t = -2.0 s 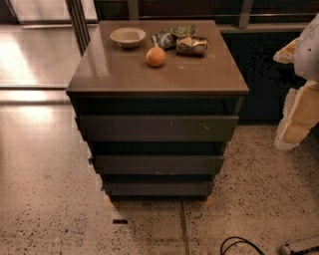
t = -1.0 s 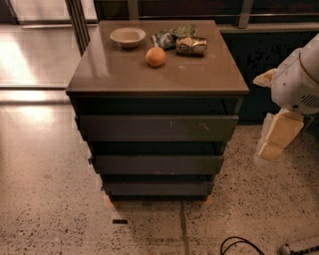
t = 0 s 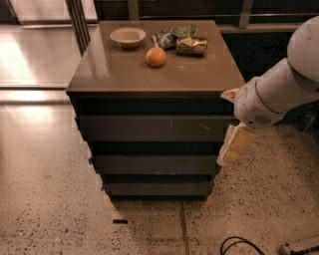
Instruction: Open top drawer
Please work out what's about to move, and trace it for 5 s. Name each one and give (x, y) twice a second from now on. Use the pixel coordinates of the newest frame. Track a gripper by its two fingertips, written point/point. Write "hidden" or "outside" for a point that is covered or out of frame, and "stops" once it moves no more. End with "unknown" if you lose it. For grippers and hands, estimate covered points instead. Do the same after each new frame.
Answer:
robot gripper: (221, 95)/(221, 163) (201, 102)/(196, 162) (197, 103)/(193, 162) (193, 107)/(188, 163) (191, 113)/(184, 165) (190, 110)/(181, 158) (192, 107)/(180, 151) (190, 108)/(180, 152) (189, 110)/(181, 154) (189, 112)/(184, 157) (189, 117)/(187, 160)

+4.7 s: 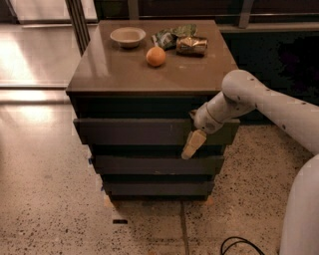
dark grey top drawer: (157, 127) (157, 130) (157, 133) (157, 135) (157, 141) (157, 141) (156, 143) (156, 147) (156, 150) (156, 151) (156, 152)
robot gripper: (189, 113)/(185, 157) (188, 118)/(188, 162) (187, 124)/(190, 166) (186, 127)/(192, 168) (185, 132)/(192, 173) (184, 133)/(192, 175) (182, 138)/(191, 180) (179, 144)/(193, 188) (179, 148)/(196, 193) (179, 149)/(196, 195) (176, 153)/(195, 199)

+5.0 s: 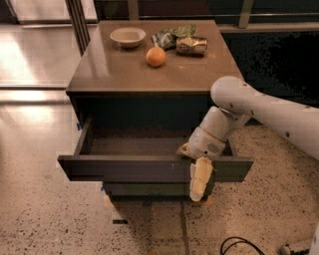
dark grey top drawer: (156, 152) (156, 152) (156, 153) (156, 155) (156, 158) (156, 159) (156, 164) (156, 164) (156, 168) (156, 173) (156, 177)
robot gripper: (176, 153)/(195, 199) (176, 153)/(196, 199) (176, 154)/(197, 200) (176, 157)/(199, 202) (176, 161)/(202, 205) (177, 165)/(206, 209) (178, 172)/(210, 213) (179, 172)/(211, 216) (181, 178)/(217, 224) (183, 187)/(224, 232) (184, 194)/(228, 239)

